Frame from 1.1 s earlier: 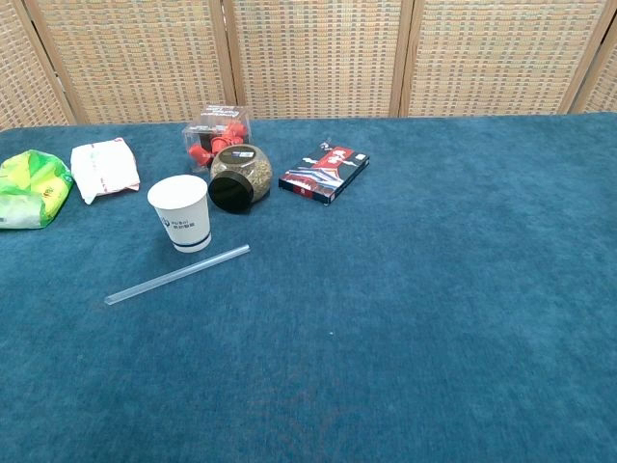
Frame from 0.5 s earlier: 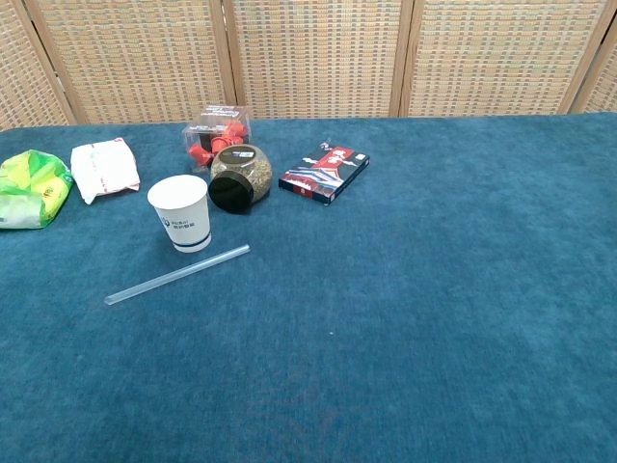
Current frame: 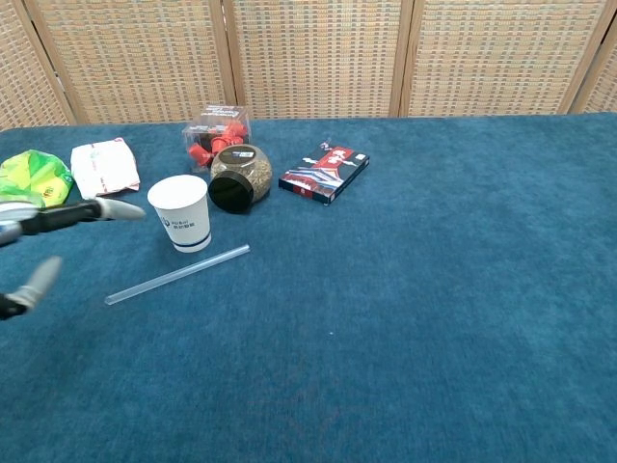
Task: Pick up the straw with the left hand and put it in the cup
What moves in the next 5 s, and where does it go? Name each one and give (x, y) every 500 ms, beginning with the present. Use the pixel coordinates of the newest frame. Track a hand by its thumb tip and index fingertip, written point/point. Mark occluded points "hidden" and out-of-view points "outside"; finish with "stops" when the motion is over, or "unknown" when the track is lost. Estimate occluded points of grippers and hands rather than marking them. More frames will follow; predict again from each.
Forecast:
clear plastic straw: (178, 274) (178, 274) (179, 275) (187, 283) (205, 300) (213, 323) stops
left robot hand: (59, 258)/(145, 214) (147, 272)/(211, 236) (173, 272)/(227, 239) (193, 285)/(248, 254) (204, 309)/(268, 278) (208, 342)/(281, 313) (213, 345)/(274, 282) (235, 304)/(264, 291) (252, 333)/(278, 315) (252, 343)/(276, 324) (255, 344)/(273, 329)

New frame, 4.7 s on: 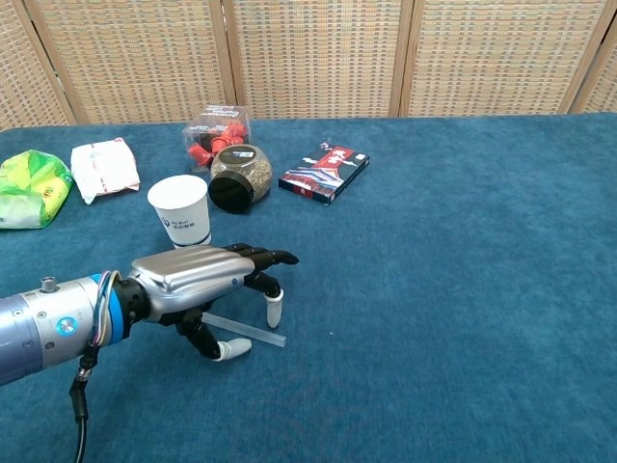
clear plastic straw: (214, 320) (214, 320) (214, 321) (210, 293) (212, 254) (207, 168) (164, 80) (161, 113) (172, 150) (174, 173) (204, 185)
left robot hand: (251, 343)/(273, 326) (257, 344)/(273, 331) (260, 344)/(270, 335) (265, 318)/(271, 309) (264, 269)/(269, 259) (236, 145)/(238, 133) (173, 17)/(168, 7) (166, 51)/(164, 42) (180, 95)/(180, 86) (186, 123)/(184, 115) (183, 135)/(204, 116)

